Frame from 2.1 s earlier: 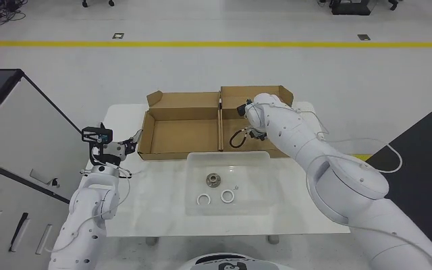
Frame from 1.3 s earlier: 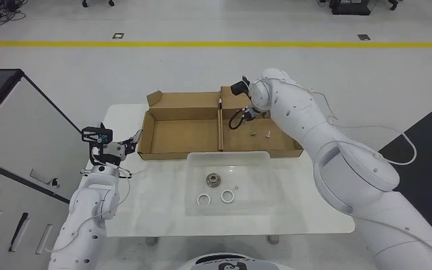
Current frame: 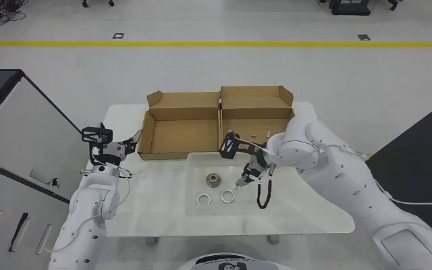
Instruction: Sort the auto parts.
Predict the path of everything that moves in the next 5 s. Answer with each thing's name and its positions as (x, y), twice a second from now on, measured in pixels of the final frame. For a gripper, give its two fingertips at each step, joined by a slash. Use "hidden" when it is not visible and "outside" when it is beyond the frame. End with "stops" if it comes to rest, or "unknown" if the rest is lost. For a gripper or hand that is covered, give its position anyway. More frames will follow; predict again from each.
small silver bolt: (236, 188) hidden hidden hidden hidden (236, 188) (235, 188) (234, 183) (233, 172) (232, 159) (238, 142)
robot's right gripper: (237, 188)/(251, 151) (237, 196)/(248, 158) (237, 204)/(247, 168) (233, 207)/(244, 172) (233, 197)/(240, 180) (236, 192)/(241, 181) (240, 187)/(240, 187) (237, 183)/(237, 182) (244, 169)/(244, 168) (234, 155)/(234, 154) (233, 153)/(233, 153)

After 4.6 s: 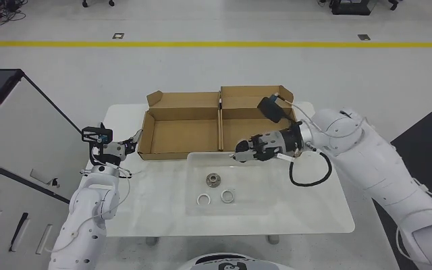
small silver bolt: (232, 156) (240, 138) (255, 122) (270, 112) (284, 102) (298, 92) (315, 84) (271, 97) (320, 85) (324, 83) (308, 83)
robot's right gripper: (233, 156)/(233, 156) (235, 144)/(235, 144) (253, 127)/(252, 127) (303, 106)/(302, 107) (281, 104)/(280, 104) (292, 101)/(291, 101) (308, 92)/(307, 92) (268, 104)/(267, 104) (318, 93)/(317, 93) (319, 93)/(318, 93) (302, 92)/(301, 92)

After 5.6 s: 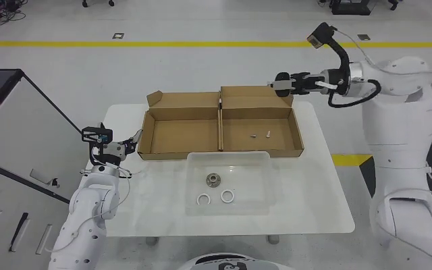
small silver bolt: (270, 84) (264, 94) (267, 106) hidden hidden hidden hidden (263, 134) stops
robot's right gripper: (270, 88)/(270, 88) (266, 96)/(266, 95) (269, 105)/(269, 105) (267, 123)/(267, 123) (266, 135)/(266, 134) (266, 138)/(266, 138) (266, 139)/(266, 139) (256, 137)/(267, 129) (243, 114)/(261, 106) (275, 106)/(273, 102) (314, 115)/(295, 115)

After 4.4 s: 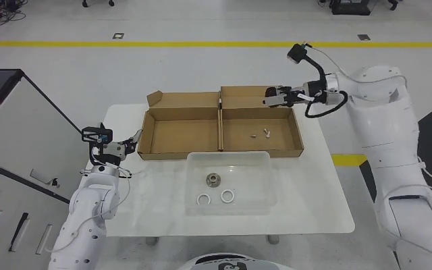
robot's left gripper: (98, 125)/(142, 131) (98, 125)/(142, 131) (98, 125)/(142, 131) (132, 108)/(171, 134) (181, 114)/(203, 154) (216, 133)/(224, 174) (219, 147)/(224, 186) (218, 149)/(222, 189) (223, 155)/(223, 193) (232, 166)/(231, 199) (233, 171)/(231, 201)
robot's right gripper: (263, 104)/(267, 100) (312, 114)/(293, 113) stops

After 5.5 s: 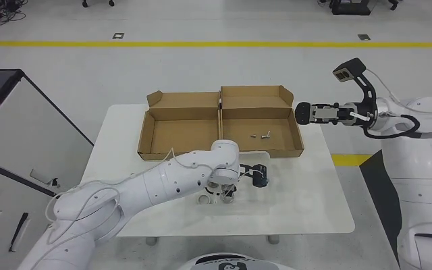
white plastic ring: (227, 196) (227, 196) (227, 196) (227, 196) (227, 193) (227, 184) (225, 175) (225, 166) (219, 152) (199, 136) (203, 125)
robot's left gripper: (231, 178)/(230, 196) (228, 181)/(227, 198) (227, 183)/(227, 197) (227, 184)/(227, 198) (227, 187)/(227, 196) (227, 181)/(227, 182) (224, 167)/(224, 167) (227, 162)/(227, 163) (214, 146)/(214, 147) (200, 126)/(200, 127) (209, 113)/(209, 113)

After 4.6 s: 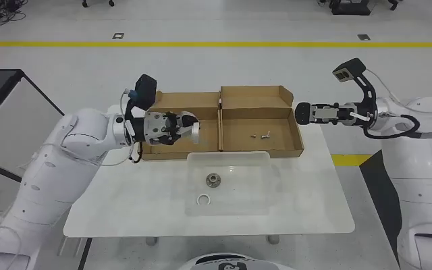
white plastic ring: (195, 133) (205, 123) (210, 119) (184, 100) (152, 79) (158, 84) (143, 83) (157, 92) (159, 96) (143, 74) (178, 52)
robot's left gripper: (199, 125)/(199, 125) (212, 110)/(212, 110) (219, 105)/(219, 106) (194, 84)/(194, 84) (140, 43)/(140, 44) (196, 79)/(196, 80) (118, 44)/(117, 45) (197, 81)/(197, 82) (164, 68)/(163, 69) (143, 60)/(143, 61) (189, 26)/(189, 26)

